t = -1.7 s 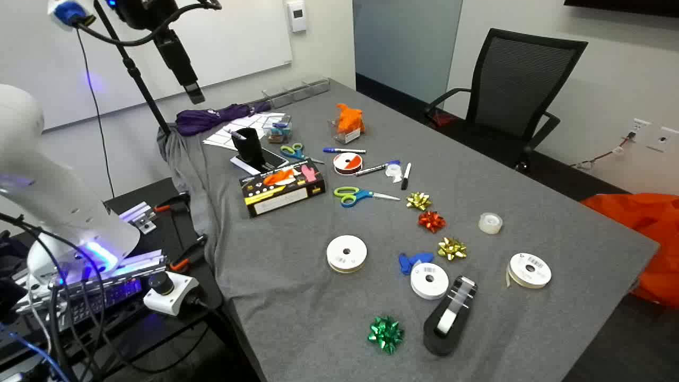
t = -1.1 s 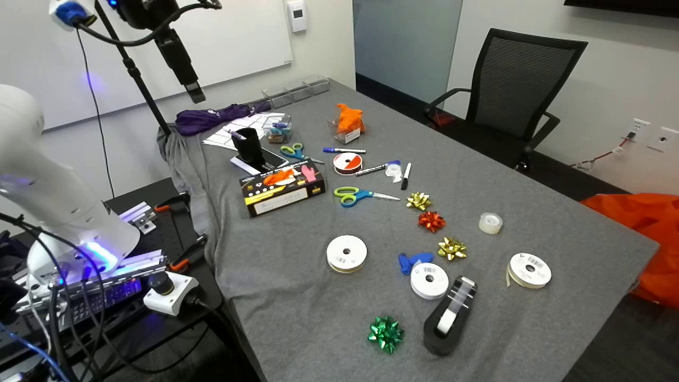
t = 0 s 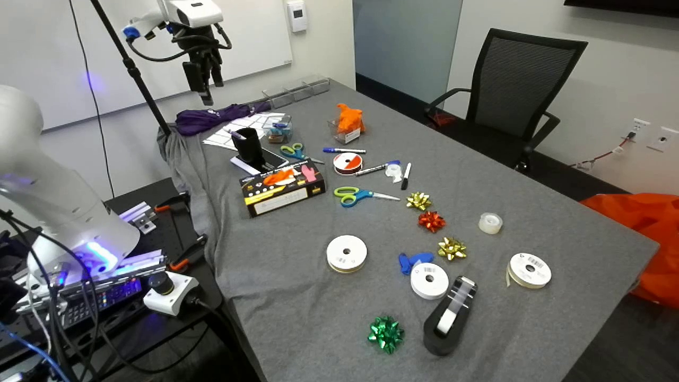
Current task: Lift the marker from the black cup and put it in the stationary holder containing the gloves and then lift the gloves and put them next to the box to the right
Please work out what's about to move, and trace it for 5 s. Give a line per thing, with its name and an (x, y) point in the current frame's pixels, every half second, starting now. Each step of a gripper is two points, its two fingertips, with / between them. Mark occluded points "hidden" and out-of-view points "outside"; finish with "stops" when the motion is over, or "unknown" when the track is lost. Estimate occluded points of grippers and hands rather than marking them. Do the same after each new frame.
purple-capped marker: (243, 139) (243, 139) (243, 139) (243, 139) (243, 139) (243, 139) (243, 139) (243, 139) (245, 138) (235, 133) (223, 125)
gripper: (211, 103)/(220, 86) (212, 97)/(222, 80) (209, 99)/(219, 83) (221, 112)/(229, 96) (225, 128)/(232, 112) (229, 138)/(234, 123) (232, 142)/(236, 127) (233, 141)/(235, 130) (234, 137)/(234, 133) (231, 136)/(232, 133) (205, 118)/(206, 114)

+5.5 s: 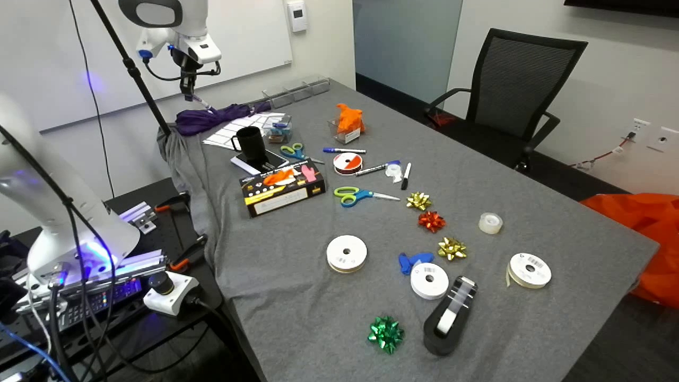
purple-capped marker: (206, 105) (214, 70) (251, 54) (279, 60) (304, 73) (327, 86) (326, 86) (325, 98) (325, 111) (329, 116) (329, 118)
gripper: (191, 100)/(191, 97) (197, 65)/(198, 61) (236, 43)/(238, 40) (273, 42)/(276, 38) (307, 60)/(310, 57) (316, 77)/(320, 74) (316, 76)/(319, 73) (315, 91)/(319, 88) (317, 101)/(320, 99) (318, 105)/(324, 101) (316, 104)/(332, 95)

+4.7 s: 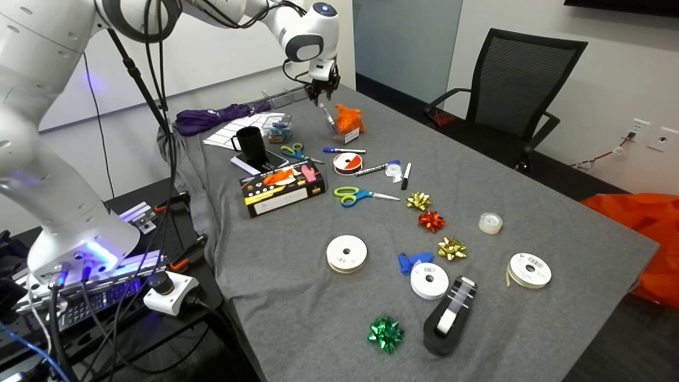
orange gloves: (349, 120) (349, 120) (349, 120) (349, 120) (349, 120) (350, 121) (350, 122) (349, 119) (349, 103) (348, 89) (345, 90)
gripper: (317, 105)/(328, 99) (318, 100)/(336, 90) (330, 97)/(346, 84) (332, 104)/(349, 92) (336, 111)/(352, 100) (342, 116)/(352, 109) (347, 113)/(348, 113) (347, 110)/(348, 110) (349, 86)/(349, 85) (349, 69)/(349, 69) (348, 69)/(348, 68)

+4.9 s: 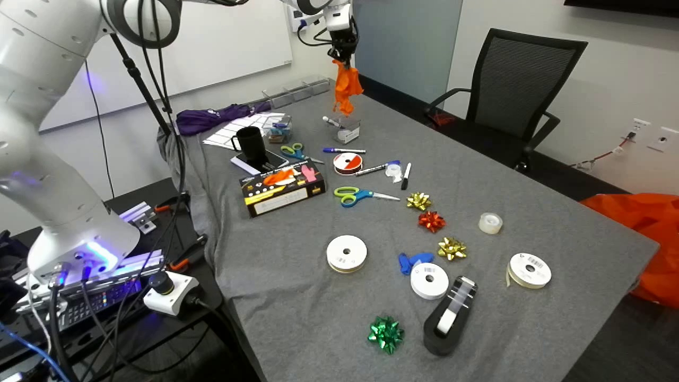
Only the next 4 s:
orange gloves: (347, 86) (341, 101) (326, 126) (310, 151) (294, 176) (290, 200) (286, 210) stops
gripper: (348, 68)/(348, 68) (342, 80)/(342, 79) (328, 102)/(328, 102) (302, 127)/(302, 127) (292, 153)/(292, 153) (287, 178)/(287, 178) (283, 190)/(283, 190) (287, 190)/(280, 183) (283, 178)/(275, 163)

